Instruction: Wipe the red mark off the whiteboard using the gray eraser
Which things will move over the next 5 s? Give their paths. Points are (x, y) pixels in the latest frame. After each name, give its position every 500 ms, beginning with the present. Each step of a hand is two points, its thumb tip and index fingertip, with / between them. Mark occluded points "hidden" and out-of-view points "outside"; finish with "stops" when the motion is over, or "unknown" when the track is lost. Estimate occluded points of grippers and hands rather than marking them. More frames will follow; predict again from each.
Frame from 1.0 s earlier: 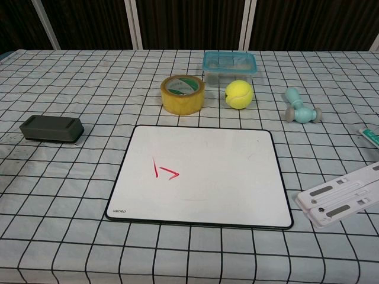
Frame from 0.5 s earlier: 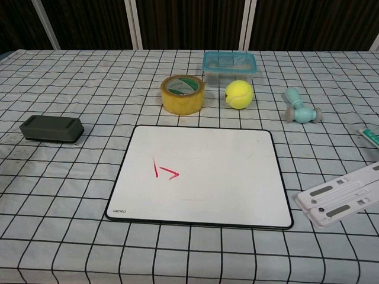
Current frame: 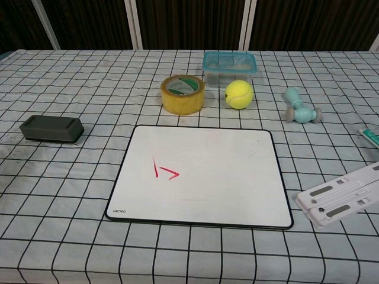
gray whiteboard eraser: (52, 129) (52, 129) (52, 129) (52, 129) (52, 129) (52, 129) (52, 129) (54, 127) (75, 118) (126, 128) (159, 146)
silver five-fingered robot hand: outside outside outside (21, 121)/(48, 79) (32, 131)/(52, 101) (42, 134)/(56, 112) (45, 137)/(57, 117) (47, 136)/(57, 115) (64, 128)/(76, 106) (116, 138)/(129, 115) (148, 155)/(161, 131)

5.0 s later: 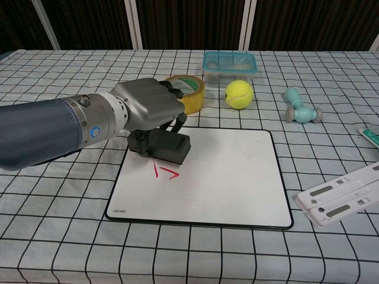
gray whiteboard eraser: (159, 146) (160, 153) (163, 168) (163, 167) (156, 149) (120, 101) (65, 104) (65, 121) (70, 129) stops
silver five-fingered robot hand: (148, 155)/(161, 131) (147, 162)/(164, 138) (147, 177)/(167, 153) (148, 176)/(168, 152) (144, 159)/(161, 134) (107, 111)/(125, 86) (52, 114)/(71, 91) (51, 131)/(75, 105) (50, 142)/(91, 104) (8, 108)/(54, 50) outside

